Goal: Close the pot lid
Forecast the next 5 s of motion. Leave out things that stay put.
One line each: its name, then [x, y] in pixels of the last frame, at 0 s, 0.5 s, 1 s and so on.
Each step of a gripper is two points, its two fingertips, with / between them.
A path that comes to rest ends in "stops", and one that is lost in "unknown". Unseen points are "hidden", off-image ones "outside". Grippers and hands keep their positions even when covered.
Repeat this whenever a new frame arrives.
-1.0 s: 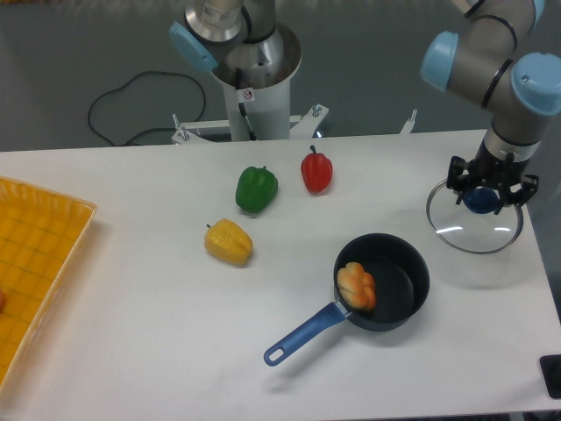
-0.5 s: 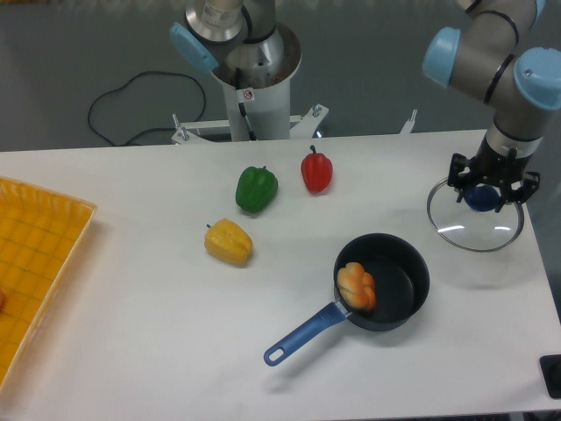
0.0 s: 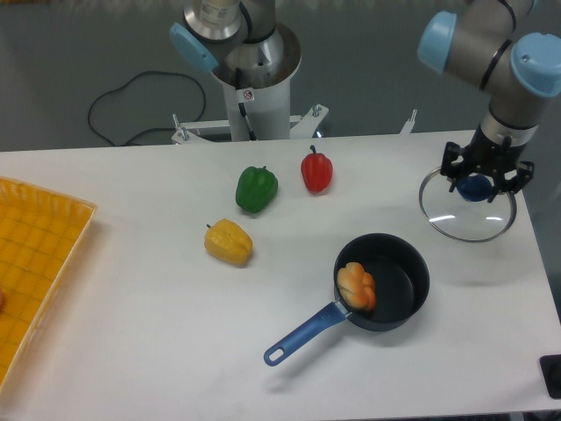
glass lid with blue knob: [467, 203] [447, 208] [423, 227] [401, 249] [390, 265] [384, 277] [384, 279] [383, 279] [382, 279] [381, 277] [386, 276]
gripper: [485, 197]/[459, 191] [462, 202]/[437, 194] [439, 222]/[413, 213] [415, 243]/[390, 235] [398, 260]/[374, 252] [398, 270]/[373, 263] stops

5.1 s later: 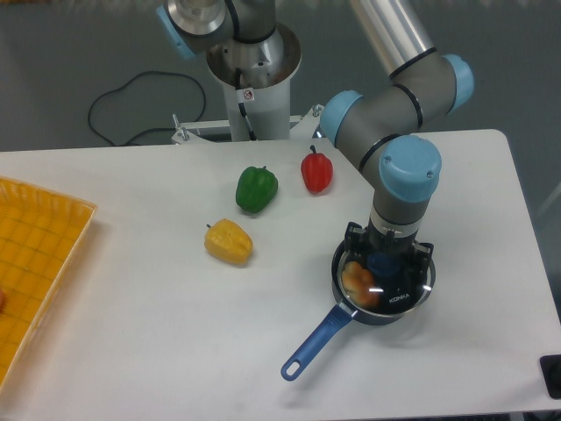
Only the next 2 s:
gripper: [395, 270]/[369, 262] [407, 271]/[359, 257] [409, 267]/[360, 253] [404, 246]/[354, 232] [443, 217]/[394, 197]

